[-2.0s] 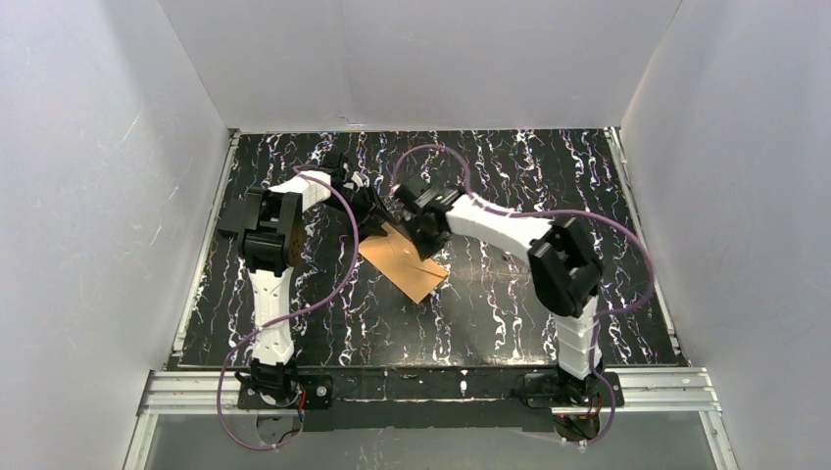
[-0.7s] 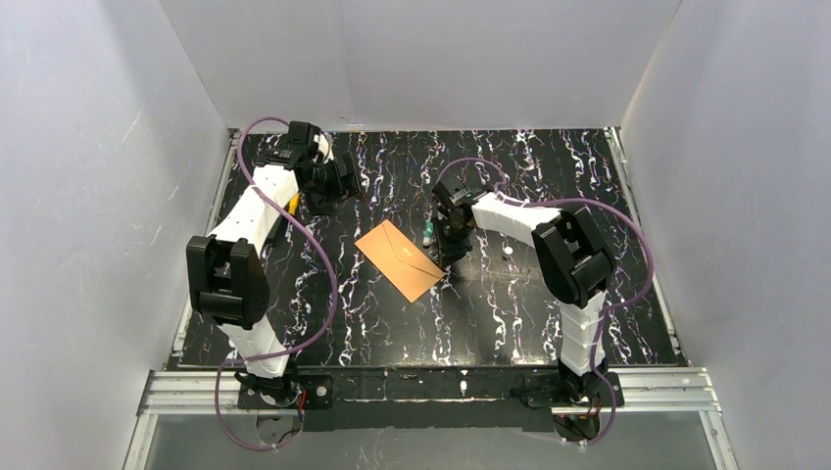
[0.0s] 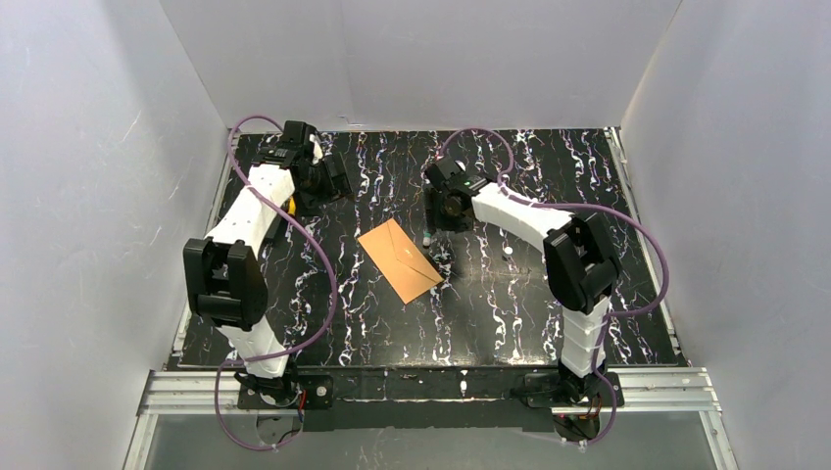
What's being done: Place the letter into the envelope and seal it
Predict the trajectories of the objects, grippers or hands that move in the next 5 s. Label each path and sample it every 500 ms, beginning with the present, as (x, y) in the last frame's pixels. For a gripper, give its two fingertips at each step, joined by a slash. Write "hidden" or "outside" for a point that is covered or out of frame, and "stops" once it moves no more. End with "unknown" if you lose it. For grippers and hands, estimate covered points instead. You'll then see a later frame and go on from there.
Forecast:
green and white glue stick: (428, 234) (428, 234) (430, 235) (422, 221) (401, 171) (394, 126) (389, 124) (389, 130) (383, 136) (374, 140) (369, 149)
robot's left gripper: (323, 213)/(354, 200) (320, 213)/(351, 199) (320, 212)/(351, 197) (344, 202)/(371, 186) (365, 171)/(383, 154) (373, 144)/(382, 129) (388, 140)/(391, 131) (391, 140)/(392, 136) (379, 147)/(382, 148) (371, 148)/(375, 153) (366, 152)/(370, 158)
robot's right gripper: (432, 232)/(453, 231) (423, 223)/(440, 225) (428, 232)/(434, 232) (423, 229)/(426, 229) (397, 162)/(400, 162) (391, 124)/(392, 126) (385, 123)/(385, 125) (380, 115)/(388, 129) (390, 128)/(409, 139) (379, 138)/(395, 149) (373, 142)/(389, 154)

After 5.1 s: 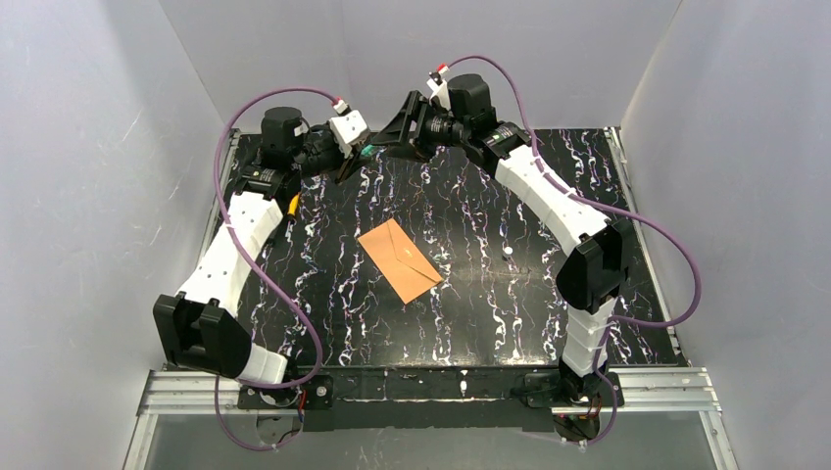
green and white glue stick: (369, 151) (370, 149) (374, 130) (382, 89) (388, 68) (388, 72) (386, 80) (387, 92) stops
robot's left gripper: (366, 153)/(370, 159) (364, 155)/(368, 161) (345, 128)/(378, 150) (354, 98)/(371, 78) (377, 76)/(379, 60) (380, 73)/(381, 64) (383, 72)/(383, 67) (388, 91)/(388, 86) (389, 86)/(390, 82) (389, 80)/(390, 78) (389, 78)/(390, 76)
robot's right gripper: (373, 141)/(387, 152) (375, 145)/(378, 148) (389, 118)/(392, 121) (409, 64)/(410, 66) (400, 69)/(399, 72) (394, 73)/(394, 76) (388, 80)/(389, 82) (387, 116)/(397, 100) (390, 106)/(398, 113) (398, 89)/(396, 93) (398, 90)/(397, 92)

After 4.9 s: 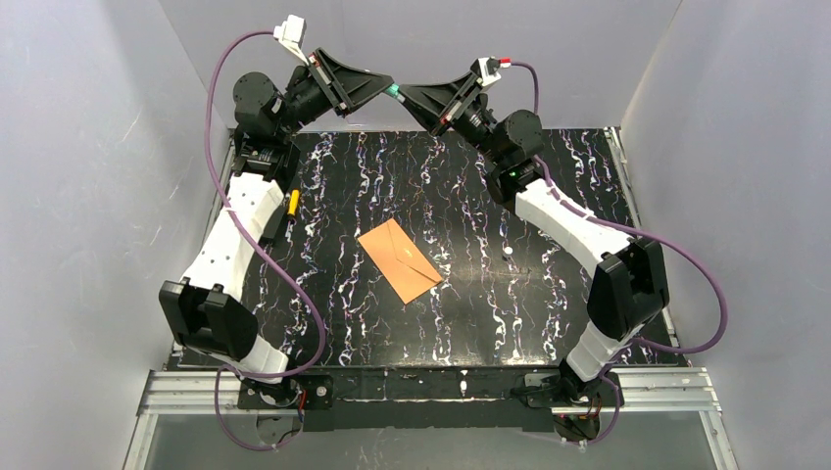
green and white glue stick: (391, 90) (388, 95) (386, 101) (377, 86) (378, 83) (377, 81) (379, 81) (378, 84) (378, 86) stops
robot's left gripper: (389, 78)/(390, 76) (388, 82)/(389, 79) (390, 100)/(390, 94) (376, 76)/(377, 72) (378, 74)/(379, 72) (378, 74)/(379, 72) (378, 72)/(379, 69) (378, 76)/(379, 73) (379, 79)/(380, 76) stops
robot's right gripper: (398, 88)/(397, 92) (396, 93)/(396, 95) (394, 112)/(403, 103) (403, 101)/(404, 110) (408, 67)/(395, 79) (397, 73)/(387, 87) (385, 87)/(381, 104) (386, 86)/(383, 93) (386, 85)/(383, 93) (379, 88)/(379, 89) (376, 102)/(379, 97)

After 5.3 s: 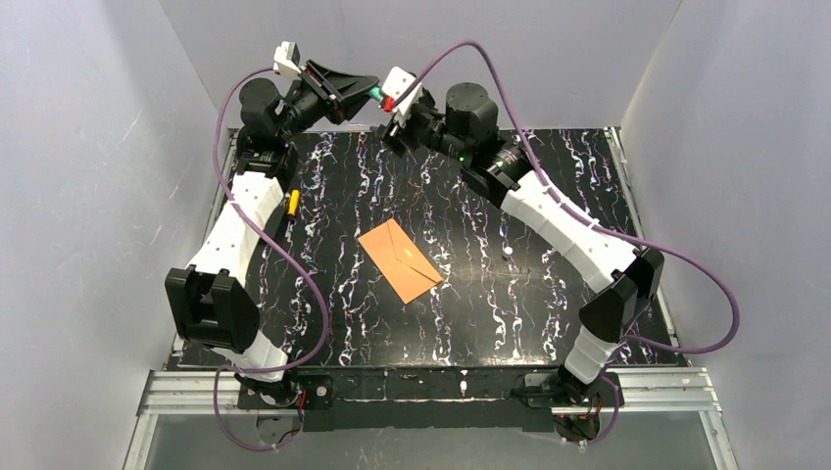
green and white glue stick: (371, 91) (371, 91) (370, 124) (369, 133) (365, 127) (368, 112) (369, 104) (369, 121) (373, 153) (377, 185) (378, 196)
robot's left gripper: (377, 83)/(377, 78) (378, 81)/(379, 79) (377, 119)/(379, 125) (378, 125)/(380, 131) (376, 119)/(377, 124) (374, 106)/(376, 114) (378, 104)/(379, 109) (380, 110)/(381, 114) (377, 162)/(380, 165) (380, 193)/(383, 197) (383, 203)/(386, 206)
robot's right gripper: (371, 126)/(387, 98) (382, 111)/(406, 98) (384, 145)/(403, 121) (371, 151)/(383, 125) (363, 142)/(364, 139) (363, 127)/(365, 124) (361, 126)/(362, 123) (360, 152)/(371, 137) (418, 138)/(439, 141) (498, 224)/(517, 227) (503, 249)/(517, 251)

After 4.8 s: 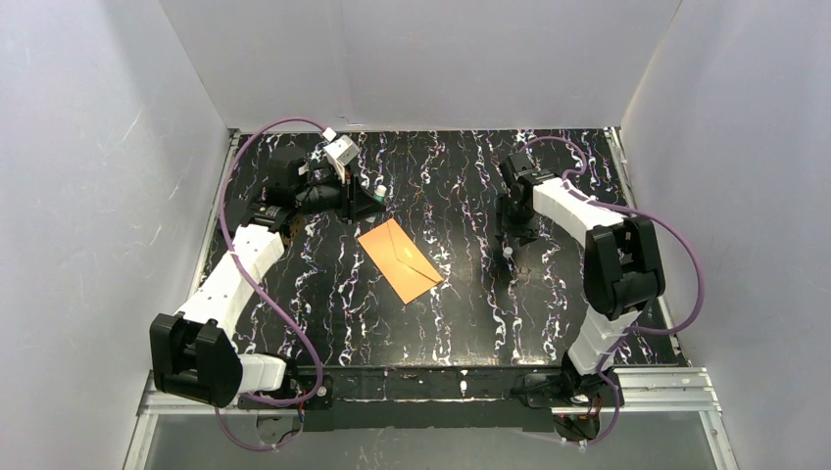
green and white glue stick: (378, 196) (378, 195) (381, 196) (385, 200) (384, 194) (387, 196) (387, 195) (386, 200) (386, 204) (389, 214) (391, 212)
small white cap: (508, 251) (508, 251) hidden (425, 196) (402, 199) (394, 190) (393, 190) (391, 195) (391, 197) hidden hidden
robot's left gripper: (382, 203)/(385, 206) (383, 203)/(386, 206) (384, 203)/(387, 206) (388, 205)/(391, 210) (385, 197)/(388, 202) (389, 200)/(391, 205) (389, 199)/(392, 204) (389, 205)/(391, 210) (387, 208)/(389, 213) (391, 217)/(393, 222) (396, 216)/(398, 221)
robot's right gripper: (501, 242)/(519, 244) (502, 250)/(514, 252) (497, 246)/(502, 246) (433, 194)/(436, 196) (404, 191)/(407, 193) (396, 188)/(399, 190) (394, 187)/(397, 189) (393, 192)/(396, 194) (390, 195)/(393, 196) (391, 209)/(395, 210) (396, 213)/(400, 213)

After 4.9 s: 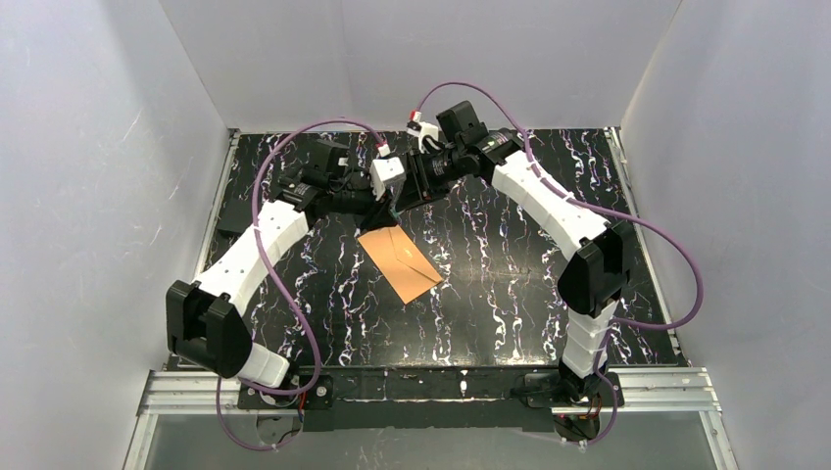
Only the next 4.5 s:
green and white glue stick: (391, 212) hidden hidden hidden (413, 194) (411, 199) (410, 200) (410, 201) hidden hidden
robot's left gripper: (396, 216)/(398, 221) (402, 221)/(404, 227) (408, 215)/(410, 221) (410, 202)/(413, 208) (416, 196)/(419, 202) (414, 203)/(416, 209) (414, 202)/(417, 208) (413, 203)/(416, 209) (407, 199)/(409, 205) (406, 201)/(408, 206)
robot's right gripper: (396, 211)/(400, 211) (401, 220)/(405, 219) (406, 215)/(409, 214) (408, 197)/(412, 197) (404, 191)/(424, 195) (411, 186)/(421, 187) (415, 195)/(419, 195) (414, 198)/(418, 199) (407, 197)/(411, 197) (406, 198)/(410, 198)

